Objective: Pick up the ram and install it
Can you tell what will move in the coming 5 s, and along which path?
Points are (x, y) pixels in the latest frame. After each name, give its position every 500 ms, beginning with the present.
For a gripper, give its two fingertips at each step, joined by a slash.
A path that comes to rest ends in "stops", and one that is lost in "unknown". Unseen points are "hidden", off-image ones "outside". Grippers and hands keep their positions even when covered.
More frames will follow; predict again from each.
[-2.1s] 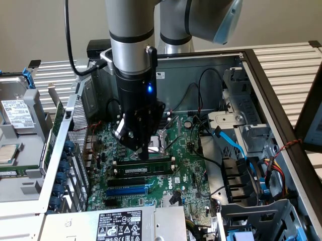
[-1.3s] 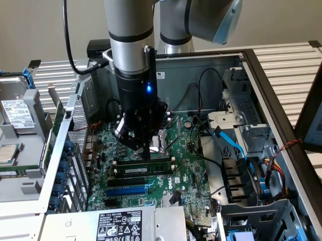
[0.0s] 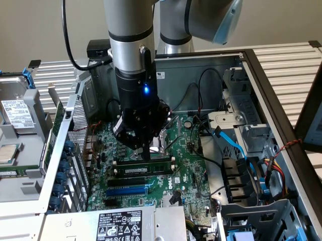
black two-finger gripper: (145, 160)/(148, 159) (144, 160)/(147, 159) (144, 159)/(147, 158) (144, 158)/(147, 157) (144, 156)/(147, 155) (144, 154)/(147, 154) (143, 152)/(147, 152) (143, 151)/(147, 151) stops

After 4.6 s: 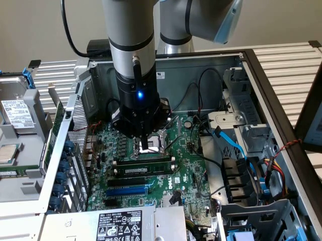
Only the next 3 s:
black two-finger gripper: (143, 150)/(147, 149) (143, 150)/(146, 150) (142, 152)/(146, 151) (142, 155)/(146, 154) (142, 157)/(146, 156) stops

